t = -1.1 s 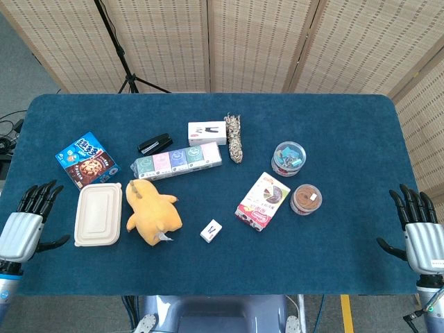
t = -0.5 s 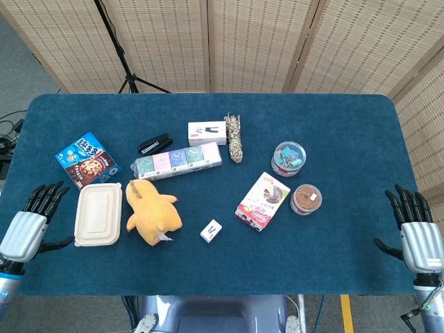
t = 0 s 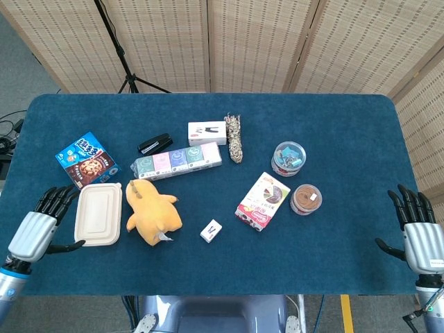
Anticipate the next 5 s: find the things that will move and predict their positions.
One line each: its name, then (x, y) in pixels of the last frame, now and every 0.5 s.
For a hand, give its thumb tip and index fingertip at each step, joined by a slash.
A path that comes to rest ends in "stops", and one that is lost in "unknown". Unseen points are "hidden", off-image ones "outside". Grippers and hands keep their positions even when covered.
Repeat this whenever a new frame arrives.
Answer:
left robot hand: (85, 241)/(79, 193) (137, 254)/(143, 199) (191, 259)/(207, 212) (189, 248)/(201, 204) (180, 228)/(189, 187) (171, 226)/(180, 182) (179, 267)/(201, 219) (187, 253)/(203, 208) (182, 225)/(192, 185) (179, 234)/(194, 189) (187, 257)/(205, 213)
right robot hand: (376, 239)/(389, 191) (377, 238)/(390, 190) (384, 236)/(400, 188) (385, 236)/(401, 188) (384, 236)/(398, 188) (383, 236)/(398, 188) (385, 235)/(401, 187) (386, 235)/(402, 187) (384, 235)/(400, 187) (384, 235)/(399, 187) (387, 234)/(403, 187)

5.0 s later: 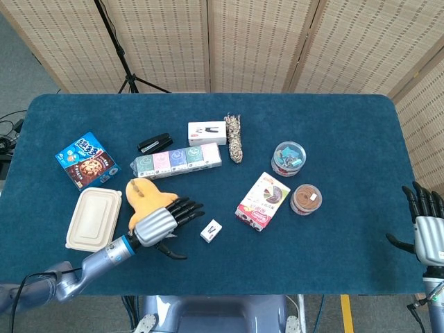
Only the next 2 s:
left robot hand: (187, 257)/(205, 213) (184, 238)/(197, 196) (178, 218)/(187, 177) (171, 241)/(188, 194) (139, 244)/(153, 189)

